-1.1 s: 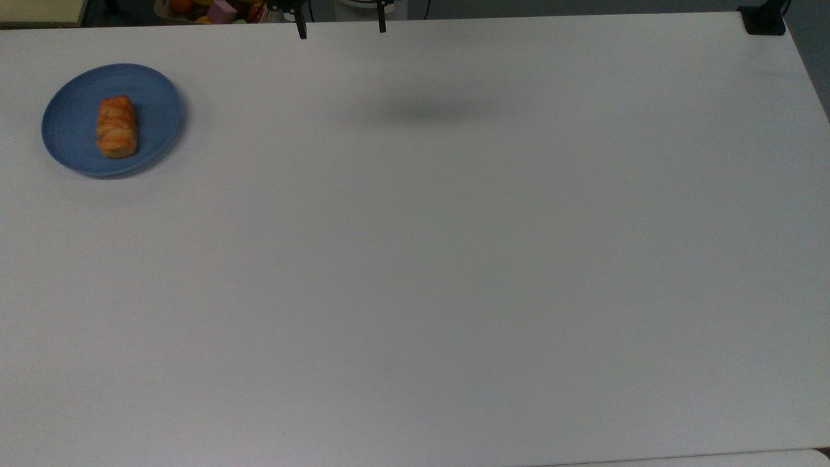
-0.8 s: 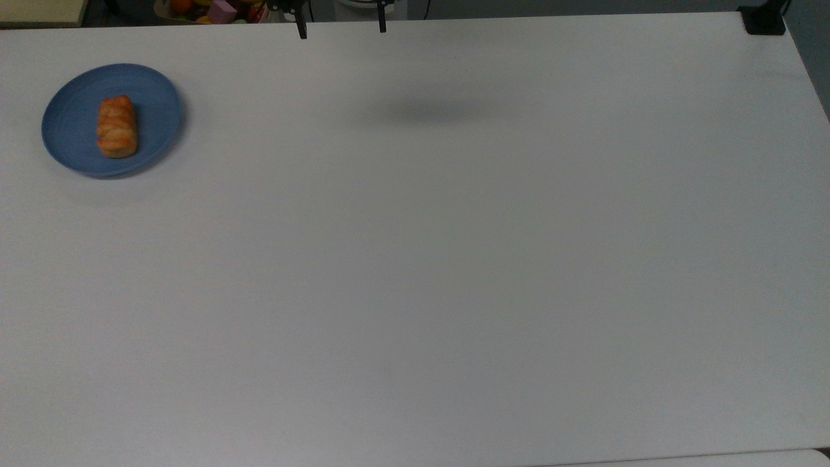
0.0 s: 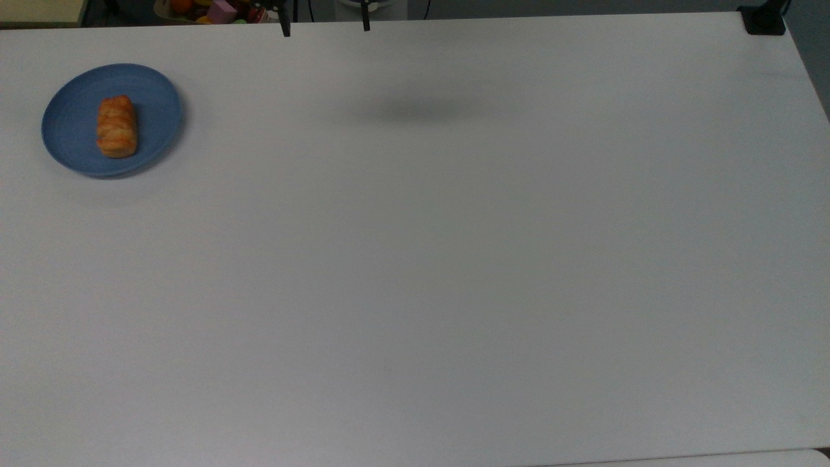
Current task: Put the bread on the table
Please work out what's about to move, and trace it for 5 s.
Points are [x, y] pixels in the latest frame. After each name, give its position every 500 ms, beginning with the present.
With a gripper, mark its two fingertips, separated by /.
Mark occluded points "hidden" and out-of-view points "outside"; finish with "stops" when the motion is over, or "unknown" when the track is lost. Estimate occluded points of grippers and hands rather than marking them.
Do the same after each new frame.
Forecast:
golden bread roll: [117, 127] [117, 127] [117, 127] [117, 127] [117, 127] [117, 127] [111, 128] [95, 136] [74, 155] [73, 240] [85, 286]
black two-finger gripper: [287, 35]/[367, 30] outside outside [62, 77]/[128, 76] [72, 112]/[134, 110] [81, 124]/[140, 124] [94, 126]/[129, 128] [79, 134]/[115, 138] [57, 152]/[97, 160] [58, 237]/[99, 249] [70, 284]/[109, 295]

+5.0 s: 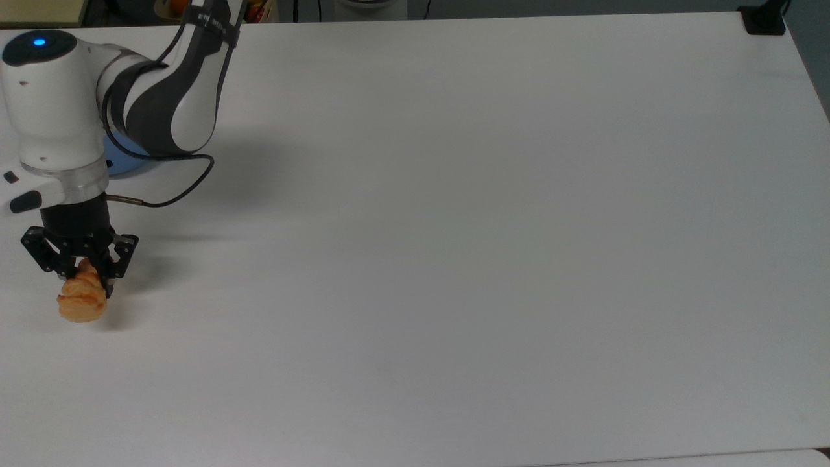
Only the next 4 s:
golden bread roll: [84, 285] [95, 294] [105, 311] stops
black two-finger gripper: [70, 284]/[109, 294] [80, 293]/[119, 303] [70, 302]/[136, 307] [53, 296]/[124, 302] [32, 207]/[107, 215] [83, 63]/[150, 68] [285, 14]/[358, 9] [314, 20]/[390, 18] [302, 39]/[380, 35]

